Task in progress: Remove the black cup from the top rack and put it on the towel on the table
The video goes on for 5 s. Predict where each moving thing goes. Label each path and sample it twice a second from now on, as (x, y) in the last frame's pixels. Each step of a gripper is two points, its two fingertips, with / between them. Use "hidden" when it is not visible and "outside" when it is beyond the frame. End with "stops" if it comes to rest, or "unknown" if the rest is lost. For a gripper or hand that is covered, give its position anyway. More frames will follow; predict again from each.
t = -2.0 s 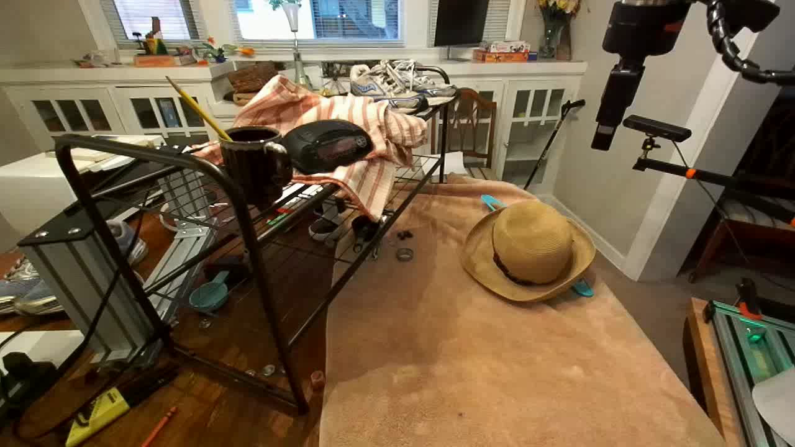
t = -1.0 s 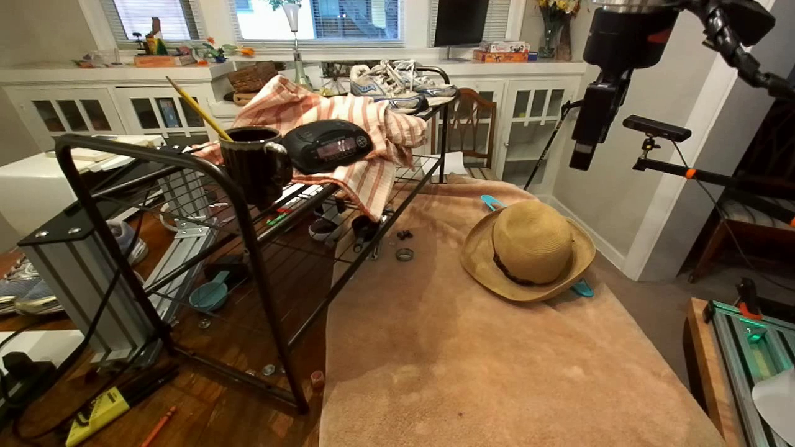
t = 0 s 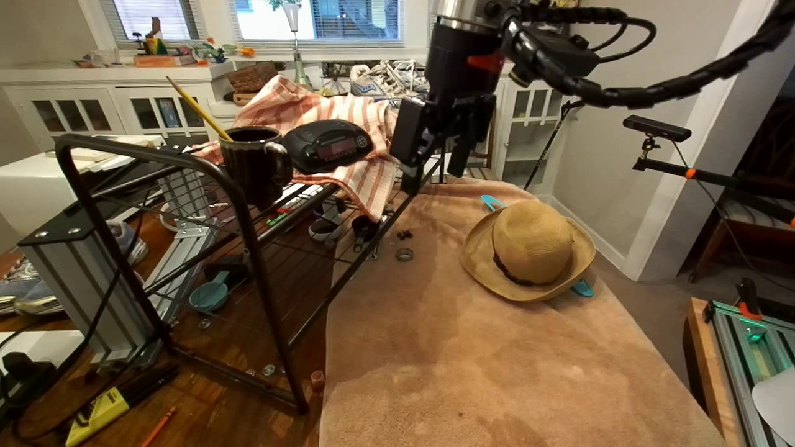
black cup: (255, 165) (255, 165) (255, 165) (255, 165) (255, 165) (255, 165) (255, 165) (256, 165) (260, 155) (266, 120) (272, 85)
yellow pencil: (216, 125) (216, 125) (216, 125) (216, 125) (216, 125) (216, 125) (216, 125) (219, 125) (227, 115) (234, 79) (241, 43)
gripper: (453, 175)/(412, 192) (381, 168)/(332, 188) (339, 160)/(286, 179) (337, 161)/(283, 179) (315, 171)/(260, 190) (307, 155)/(251, 174) (302, 141)/(248, 158) (288, 159)/(267, 167) (284, 156)/(274, 160) (277, 147)/(266, 150) (281, 78)/(270, 80)

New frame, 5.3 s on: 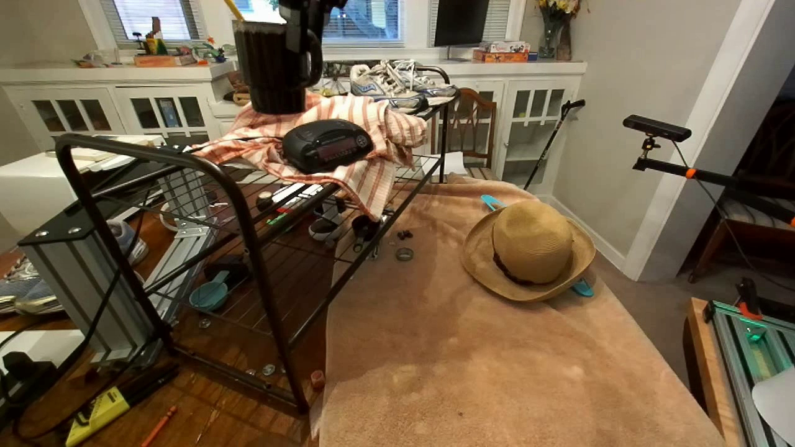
black cup: (276, 66) (351, 70) (413, 112) (442, 159) (444, 200) (446, 241) (456, 277) (471, 294) (473, 301) (467, 317) (462, 326)
yellow pencil: (245, 24) (322, 32) (387, 80) (418, 132) (422, 174) (427, 216) (439, 253) (455, 271) (457, 279) (452, 298) (447, 309)
gripper: (310, 51)/(299, 52) (379, 49)/(370, 51) (456, 117)/(447, 122) (469, 136)/(460, 141) (461, 172)/(452, 177) (462, 235)/(453, 239) (484, 289)/(476, 293) (496, 299)/(489, 304) (498, 304)/(491, 309) (490, 324)/(484, 328) (483, 334)/(477, 339)

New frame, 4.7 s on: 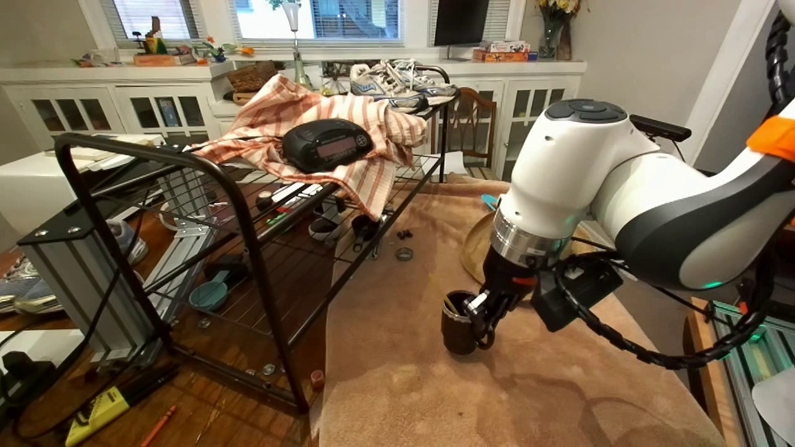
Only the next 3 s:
gripper: (486, 329)/(479, 333) (483, 334)/(477, 338) (481, 338)/(475, 343) (483, 335)/(470, 348) (493, 329)/(467, 362) (503, 279)/(478, 311) (507, 236)/(501, 260)

